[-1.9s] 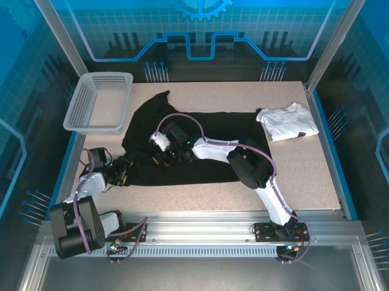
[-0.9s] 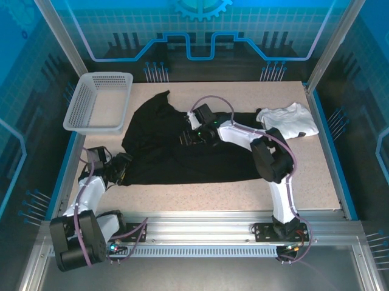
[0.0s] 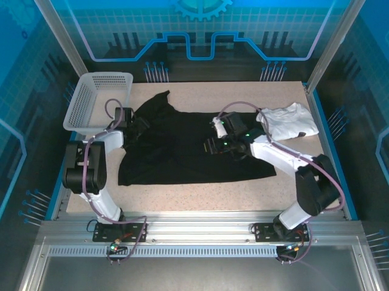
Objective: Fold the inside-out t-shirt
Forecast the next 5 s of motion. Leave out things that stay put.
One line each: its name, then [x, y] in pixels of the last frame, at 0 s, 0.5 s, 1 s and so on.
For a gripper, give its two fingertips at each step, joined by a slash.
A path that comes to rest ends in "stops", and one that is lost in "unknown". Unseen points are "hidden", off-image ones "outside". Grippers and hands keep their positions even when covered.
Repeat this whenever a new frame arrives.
robot's left gripper: [138, 133]/[145, 125] [139, 148]/[147, 139] [138, 170]/[146, 161] [136, 151]/[144, 142] [137, 146]/[145, 137] stops
robot's right gripper: [208, 146]/[215, 144] [244, 156]/[253, 158] [249, 169]/[257, 173] [248, 124]/[258, 127] [247, 117]/[258, 119] [251, 117]/[262, 118] [248, 117]/[256, 117] [250, 114]/[253, 114] [252, 116]/[258, 115] [254, 118]/[261, 117] [258, 121]/[261, 121]

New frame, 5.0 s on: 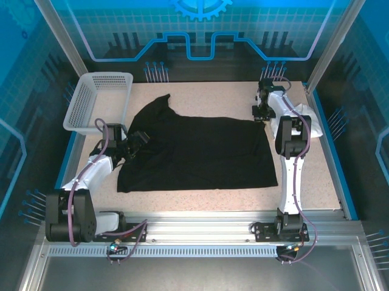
black t-shirt: [193, 150] [193, 150] [193, 149] [193, 149] [193, 149] [193, 149] [193, 147] [192, 156] [194, 161] stops
robot's left gripper: [138, 148]/[146, 139] [143, 133]/[152, 125] [147, 100]/[157, 97] [147, 105]/[156, 104] [151, 105]/[151, 105] [149, 98]/[149, 98] [142, 97]/[142, 97] [137, 116]/[137, 116] [136, 135]/[136, 135] [138, 159]/[144, 156] [126, 157]/[136, 149]
robot's right gripper: [258, 121]/[261, 121] [256, 114]/[256, 114] [254, 109]/[254, 109] [250, 113]/[250, 113] [250, 114]/[250, 114] [250, 110]/[250, 110] [259, 114]/[259, 114] [265, 129]/[265, 129] [267, 136]/[267, 136] [247, 140]/[257, 138] [162, 167]/[170, 159]

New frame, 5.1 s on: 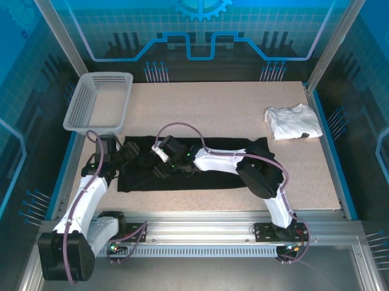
robot's left gripper: [124, 156]/[134, 148] [124, 156]/[134, 148] [123, 154]/[133, 146] [123, 154]/[133, 146] [122, 152]/[132, 144] [122, 151]/[132, 142] [114, 144]/[124, 133] [111, 142]/[120, 130] [123, 160]/[137, 149] [122, 163]/[140, 153] [125, 162]/[143, 153]
robot's right gripper: [158, 170]/[166, 161] [158, 165]/[161, 163] [162, 162]/[162, 162] [167, 170]/[172, 163] [155, 159]/[160, 153] [159, 160]/[159, 159] [146, 171]/[146, 170] [141, 189]/[143, 185] [170, 166]/[175, 161] [174, 167]/[180, 160] [175, 167]/[181, 160]

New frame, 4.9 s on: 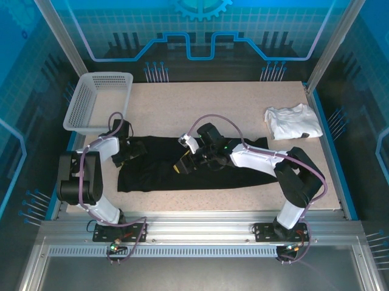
black t-shirt: [196, 163] [196, 163] [196, 163] [199, 162] [198, 160] [171, 157] [162, 157] [179, 157] [185, 157] stops
robot's left gripper: [125, 162]/[142, 153] [129, 162]/[143, 155] [131, 161]/[143, 156] [145, 155]/[145, 155] [143, 144]/[144, 143] [112, 134]/[113, 134] [118, 128]/[119, 128] [181, 138]/[182, 138] [196, 142]/[209, 142] [176, 143]/[189, 142] [191, 146]/[192, 145]
robot's right gripper: [175, 167]/[181, 161] [175, 166]/[182, 160] [176, 166]/[182, 159] [176, 165]/[183, 159] [189, 152]/[197, 146] [209, 146]/[219, 142] [217, 144]/[228, 141] [229, 142]/[241, 141] [233, 148]/[246, 147] [206, 138]/[216, 137] [206, 137]/[207, 137]

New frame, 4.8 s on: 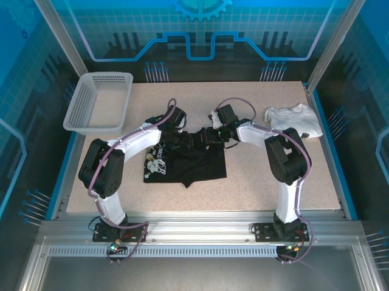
black t-shirt: [185, 157] [190, 156] [191, 156] [191, 156] [191, 156] [191, 155] [191, 155] [192, 155] [193, 153] [196, 161] [197, 163]
robot's left gripper: [182, 145]/[189, 145] [213, 153]/[214, 153] [222, 159]/[232, 161] [172, 148]/[183, 145] [180, 162]/[191, 160] [184, 160]/[194, 159] [168, 137]/[178, 132] [165, 136]/[175, 131] [164, 139]/[174, 134] [177, 173]/[187, 171] [174, 140]/[185, 136]
robot's right gripper: [203, 139]/[209, 139] [210, 131]/[211, 131] [220, 129]/[226, 130] [211, 129]/[220, 130] [216, 129]/[216, 129] [224, 134]/[229, 134] [208, 147]/[215, 146] [215, 157]/[223, 157] [211, 167]/[219, 166] [213, 142]/[221, 143] [217, 131]/[231, 131]

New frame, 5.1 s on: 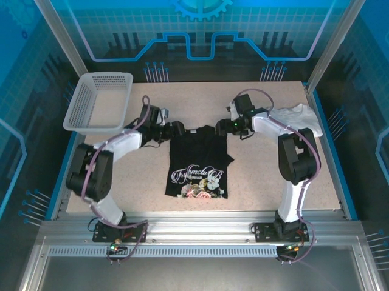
black t-shirt: [198, 163] [198, 163] [198, 163] [198, 163] [198, 163] [197, 159] [197, 141] [198, 146] [198, 151] [197, 146] [195, 144]
robot's left gripper: [172, 136]/[184, 131] [173, 136]/[184, 131] [168, 130]/[180, 126] [171, 136]/[182, 132] [176, 138]/[184, 136] [184, 138]/[185, 138] [182, 104]/[183, 104] [176, 90]/[177, 90] [179, 148]/[180, 148] [172, 142]/[176, 140] [164, 137]/[174, 132]
robot's right gripper: [218, 131]/[233, 131] [213, 134]/[227, 134] [212, 134]/[224, 134] [212, 134]/[223, 134] [211, 134]/[218, 134] [209, 136]/[209, 136] [217, 104]/[217, 104] [220, 87]/[220, 87] [219, 142]/[220, 142] [208, 132]/[210, 132] [214, 132]/[227, 131]

